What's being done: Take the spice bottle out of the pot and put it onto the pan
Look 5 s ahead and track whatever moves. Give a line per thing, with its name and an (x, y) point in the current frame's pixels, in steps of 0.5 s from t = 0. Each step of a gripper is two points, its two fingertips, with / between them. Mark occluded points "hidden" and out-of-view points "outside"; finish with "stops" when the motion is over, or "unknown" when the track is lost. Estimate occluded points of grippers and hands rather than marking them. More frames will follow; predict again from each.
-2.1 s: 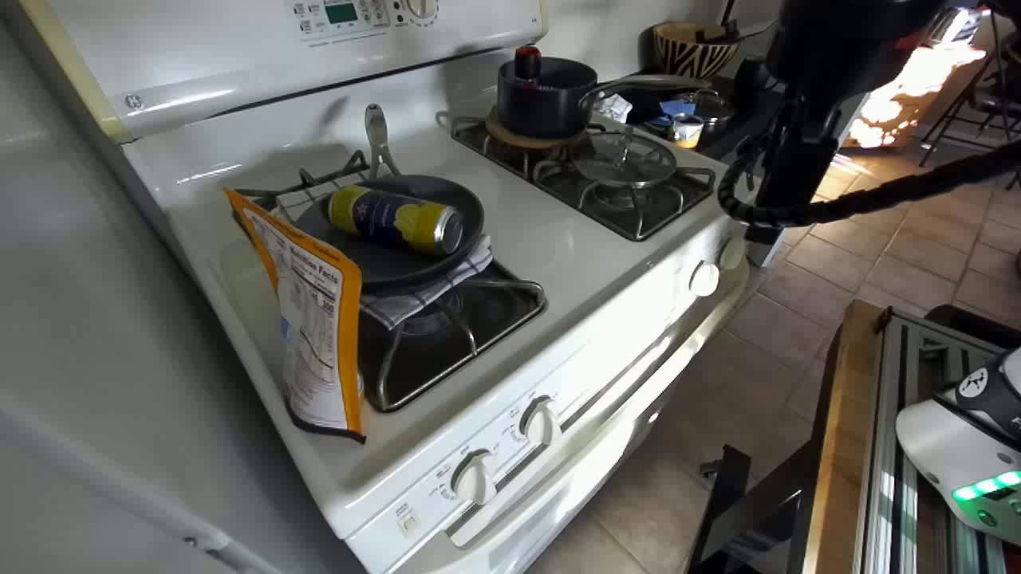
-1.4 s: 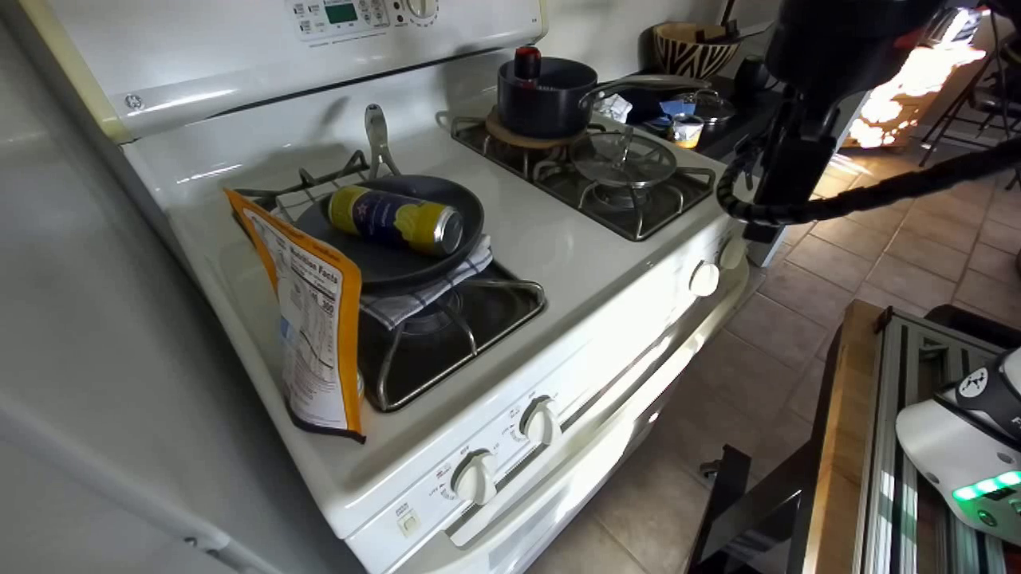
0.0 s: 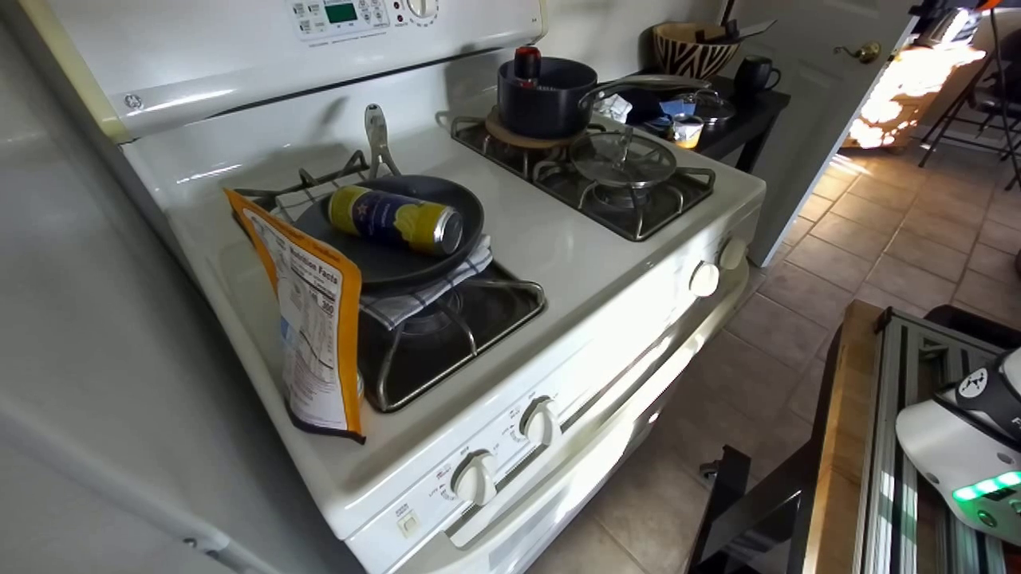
spice bottle with red and black label: (528, 84) (528, 84) (528, 84) (528, 84) (528, 84) (528, 84) (528, 65) (528, 36) (528, 6) (523, 26) (513, 50)
black robot gripper: outside outside outside (513, 33)/(553, 33) (511, 48)/(548, 48) (508, 63)/(543, 63) outside outside outside outside outside

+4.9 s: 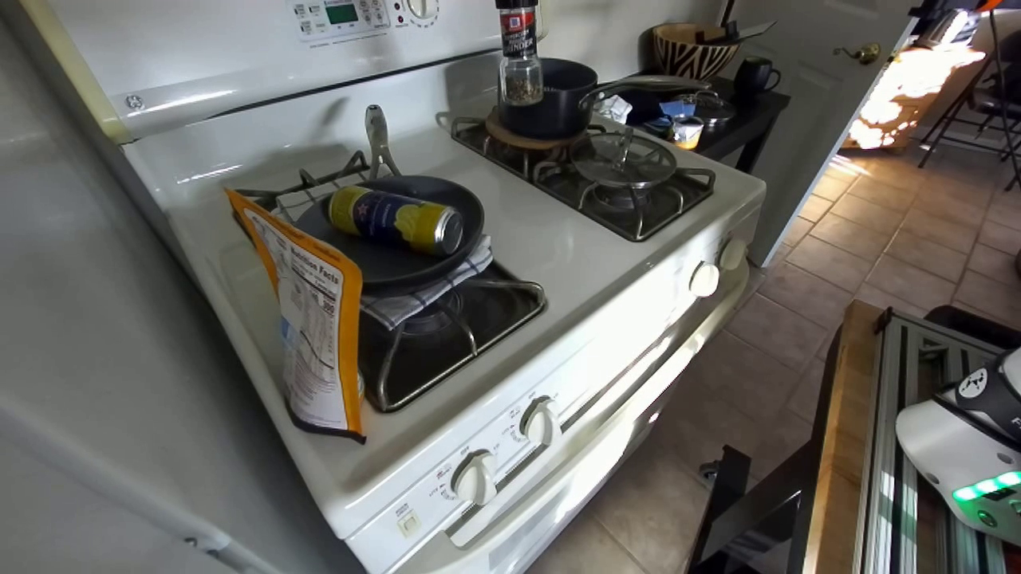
spice bottle with red and black label: (518, 43) (479, 97) (439, 151) (405, 195) (398, 197) (414, 209) (410, 216) (396, 220) (384, 222) (385, 228) (389, 234)
black robot gripper: outside outside outside (385, 159)/(401, 149) (377, 165)/(393, 155) (391, 179)/(407, 168) (387, 189)/(403, 178) (367, 197)/(383, 185) (344, 210)/(360, 195) (338, 225)/(352, 208) (341, 237)/(351, 217)

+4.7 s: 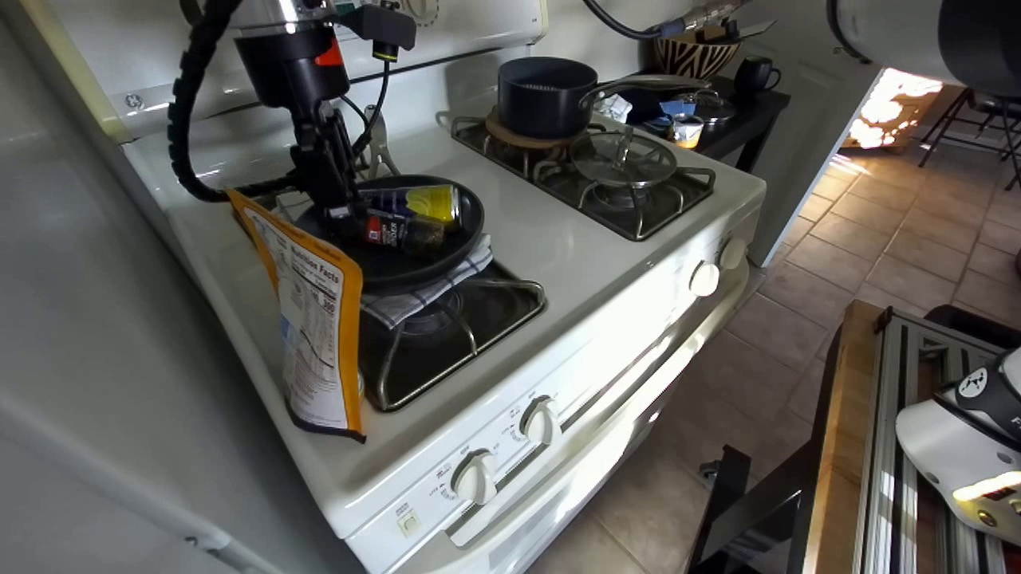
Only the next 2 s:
black robot gripper: (340, 233)/(353, 215) (342, 240)/(350, 218) (344, 248)/(348, 221) (336, 218)/(338, 192) (286, 43)/(297, 35)

